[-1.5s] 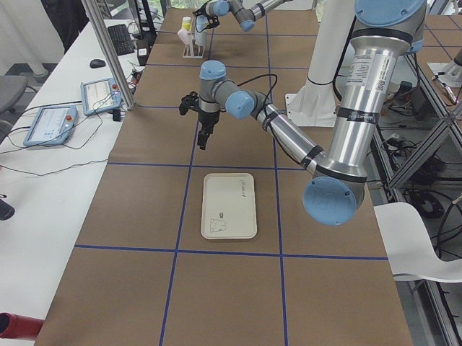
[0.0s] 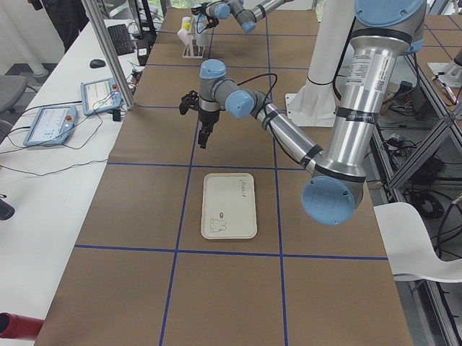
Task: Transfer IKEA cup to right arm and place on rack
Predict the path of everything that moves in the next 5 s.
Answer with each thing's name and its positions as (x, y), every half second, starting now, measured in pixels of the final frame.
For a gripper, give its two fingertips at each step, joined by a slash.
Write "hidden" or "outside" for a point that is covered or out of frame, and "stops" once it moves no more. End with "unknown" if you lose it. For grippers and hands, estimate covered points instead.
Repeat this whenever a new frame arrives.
robot's left gripper: (203, 148)/(210, 133) (203, 148)/(210, 134) (203, 148)/(210, 133) (204, 148)/(210, 133) (204, 148)/(210, 133) (204, 147)/(211, 132) (204, 156)/(213, 141) (198, 179)/(210, 164) (199, 206)/(211, 188) (209, 235)/(217, 212) (223, 253)/(230, 226)
robot's right gripper: (202, 6)/(194, 10) (202, 7)/(194, 11) (202, 8)/(194, 12) (203, 8)/(193, 13) (202, 7)/(192, 12) (202, 1)/(191, 2) (211, 2)/outside (216, 2)/outside (221, 3)/outside (232, 5)/outside (241, 5)/outside

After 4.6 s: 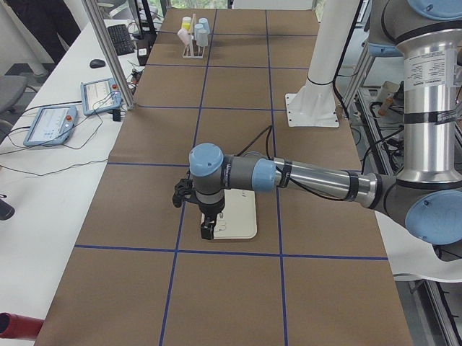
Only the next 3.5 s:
robot's left gripper: (211, 238)/(218, 214) (224, 254)/(231, 228) (226, 257)/(233, 230) (230, 259)/(236, 233) (230, 260)/(237, 233) (230, 259)/(237, 233) (231, 261)/(237, 234) (234, 263)/(240, 236)
robot's right gripper: (233, 5)/outside (241, 5)/outside (244, 7)/(241, 1) (247, 8)/(245, 2) (246, 8)/(244, 2) (244, 6)/outside stops

